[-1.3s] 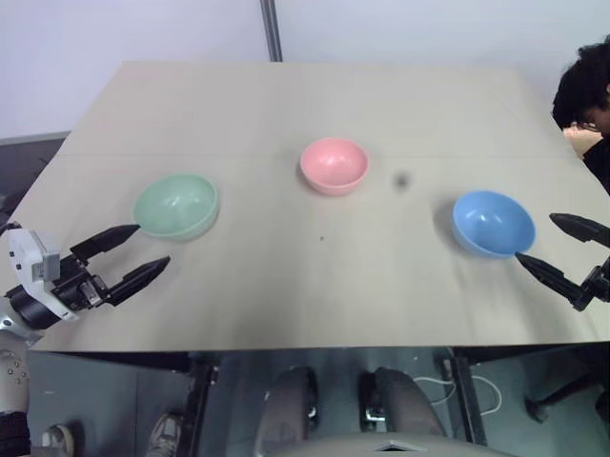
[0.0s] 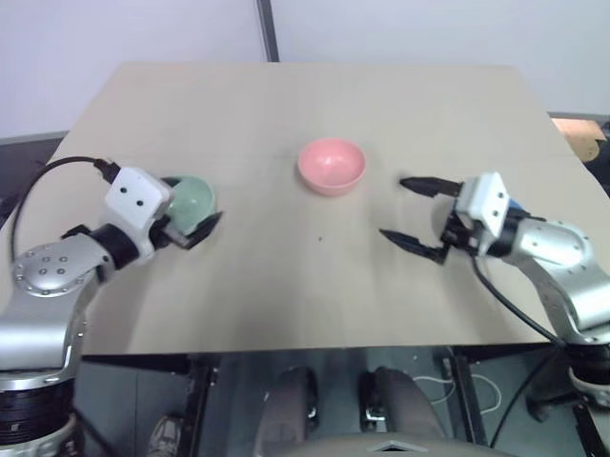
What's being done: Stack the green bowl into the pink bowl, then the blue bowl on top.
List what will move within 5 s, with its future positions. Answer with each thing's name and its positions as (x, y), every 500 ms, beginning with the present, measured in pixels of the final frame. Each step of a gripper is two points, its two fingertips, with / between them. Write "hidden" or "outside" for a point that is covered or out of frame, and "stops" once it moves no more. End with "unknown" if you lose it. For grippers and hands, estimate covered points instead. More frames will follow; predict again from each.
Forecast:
pink bowl: (333, 167) (333, 167) (328, 163) (323, 196) (323, 220) stops
green bowl: (173, 208) (173, 208) (173, 208) (173, 208) (173, 206) (172, 204) (196, 175) (281, 161) (327, 192) (328, 210) (328, 210)
blue bowl: (494, 224) (494, 224) (494, 224) (494, 224) (494, 224) (494, 224) (494, 224) (494, 224) (494, 224) (494, 224) (508, 225)
left gripper: (181, 179)/(223, 211) (207, 180)/(236, 217) (197, 190)/(222, 225) (177, 198)/(205, 229) (174, 205)/(197, 230) (181, 212)/(196, 229) (209, 199)/(222, 208) (285, 196)/(293, 203) (323, 173)/(328, 207) (317, 162)/(323, 211) (316, 173)/(320, 222)
right gripper: (398, 181)/(378, 229) (347, 172)/(336, 204) (323, 187)/(320, 203) (321, 223)/(323, 246) (342, 230)/(341, 267) (375, 207)/(364, 251) (403, 196)/(385, 241) (429, 195)/(405, 237) (459, 201)/(428, 237) (491, 220)/(456, 244) (494, 232)/(472, 243)

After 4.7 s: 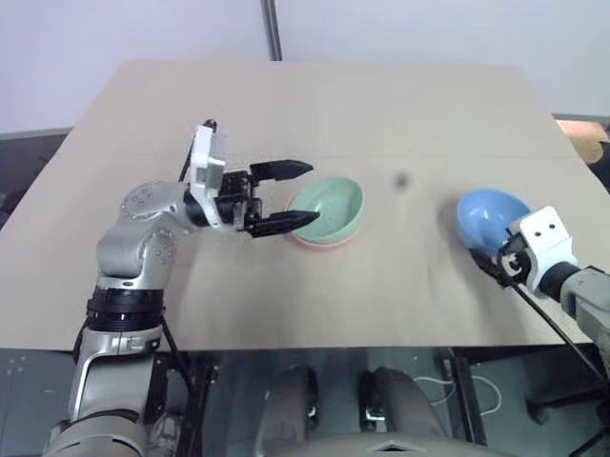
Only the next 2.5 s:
blue bowl: (494, 224) (518, 227) (431, 197) (356, 175) (332, 199) (322, 208)
left gripper: (314, 168)/(320, 214) (317, 177)/(320, 228) (280, 183)/(288, 230) (244, 189)/(256, 233) (237, 196)/(254, 236) (231, 199)/(254, 235)
right gripper: (504, 229)/(469, 248) (488, 233)/(474, 239) (411, 215)/(397, 224) (344, 203)/(331, 215) (335, 178)/(323, 208) (345, 170)/(331, 208)

